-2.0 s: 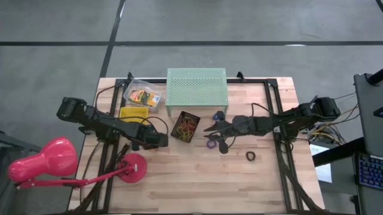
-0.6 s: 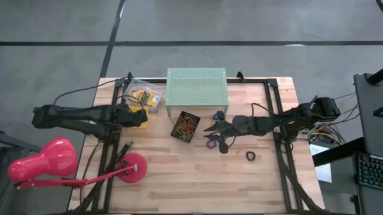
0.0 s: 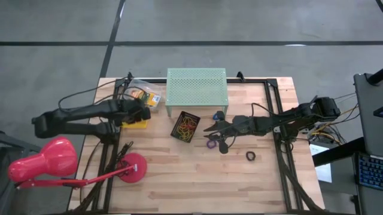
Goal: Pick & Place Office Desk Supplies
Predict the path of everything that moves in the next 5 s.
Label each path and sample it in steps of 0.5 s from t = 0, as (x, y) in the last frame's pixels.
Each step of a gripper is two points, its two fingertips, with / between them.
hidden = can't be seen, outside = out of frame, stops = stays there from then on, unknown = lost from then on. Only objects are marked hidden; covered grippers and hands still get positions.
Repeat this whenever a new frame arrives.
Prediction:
robot's left gripper: (139, 119)/(140, 119) (139, 122)/(141, 121) (139, 121)/(144, 120) (149, 115)/(154, 115) (173, 126)/(174, 132) (175, 135)/(175, 141) stops
robot's right gripper: (204, 136)/(203, 131) (204, 136)/(204, 131) (204, 136)/(204, 131) (204, 136)/(204, 131) (204, 136)/(204, 131) (204, 136)/(204, 131) (204, 136)/(204, 131) (204, 137)/(204, 133) (219, 148)/(219, 144) (213, 150)/(212, 146) (212, 151)/(211, 147)

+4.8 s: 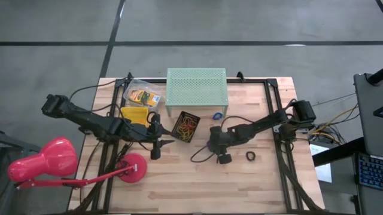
purple hair tie: (211, 144) hidden hidden (202, 149) (186, 159) (176, 156) (169, 152) (167, 147) (167, 146) (168, 146) (163, 152)
robot's right gripper: (212, 151)/(210, 147) (211, 147)/(210, 145) (209, 146)/(209, 146) (203, 153)/(203, 152) (187, 165)/(187, 164) (177, 157)/(177, 156) (164, 159)/(164, 159) (164, 149)/(164, 149) (165, 150)/(165, 150) stops

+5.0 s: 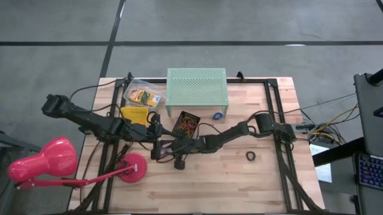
robot's left gripper: (174, 134)/(174, 141) (174, 135)/(174, 141) (174, 135)/(174, 141) (165, 141)/(166, 147) (160, 145)/(161, 150) (160, 145)/(162, 150) (160, 153)/(163, 157) (160, 154)/(162, 158) (161, 152)/(163, 157) (161, 152)/(162, 157) (161, 153)/(162, 154)
robot's right gripper: (165, 152)/(165, 148) (171, 151)/(171, 147) (188, 144)/(188, 142) (212, 138)/(212, 136) (217, 137)/(217, 134) stops

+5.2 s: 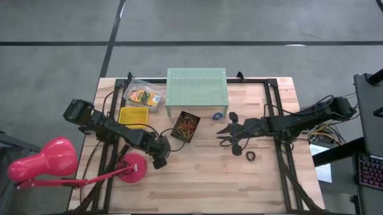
purple hair tie: hidden hidden (151, 120) hidden hidden hidden hidden hidden (143, 123) stops
robot's left gripper: (162, 153)/(162, 154) (165, 145)/(166, 146) (161, 128)/(162, 129) (151, 112)/(151, 112) (143, 121)/(144, 121) (141, 122)/(143, 122) (140, 122)/(147, 122) (143, 119)/(149, 120) (169, 124)/(171, 131) (170, 132)/(171, 140) (170, 130)/(171, 138)

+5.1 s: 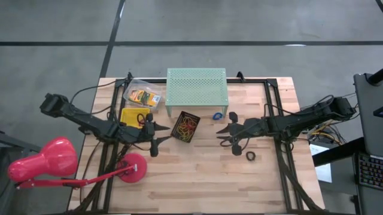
blue hair tie: (218, 116) (218, 116) (218, 116) (218, 116) (218, 116) (217, 116) (216, 116) (216, 117) (213, 123) (211, 130) (209, 138)
robot's right gripper: (216, 137)/(216, 134) (217, 134)/(218, 131) (216, 127)/(217, 125) (215, 120)/(216, 118) (216, 115)/(217, 113) (214, 116)/(215, 115) (213, 115)/(213, 115) (213, 112)/(213, 112) (214, 113)/(214, 113) (210, 123)/(210, 123) (207, 141)/(207, 141)

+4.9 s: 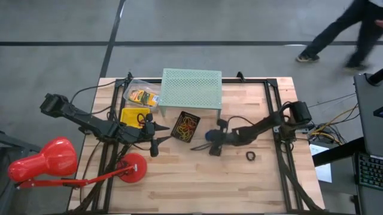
blue hair tie: (209, 136) (208, 148) (207, 157) stops
robot's left gripper: (170, 129)/(171, 137) (170, 129)/(171, 137) (170, 129)/(171, 137) (170, 129)/(171, 137) (170, 129)/(171, 137) (173, 134)/(173, 142) (192, 145)/(192, 154) (201, 153)/(200, 158) (206, 148)/(206, 153) (210, 148)/(212, 152) (207, 146)/(209, 150)
robot's right gripper: (207, 137)/(207, 137) (206, 160)/(206, 159) (208, 160)/(208, 160) (213, 151)/(213, 150) (209, 151)/(209, 151) (216, 135)/(216, 134) (222, 127)/(222, 127) (233, 124)/(233, 124) (238, 123)/(238, 123) stops

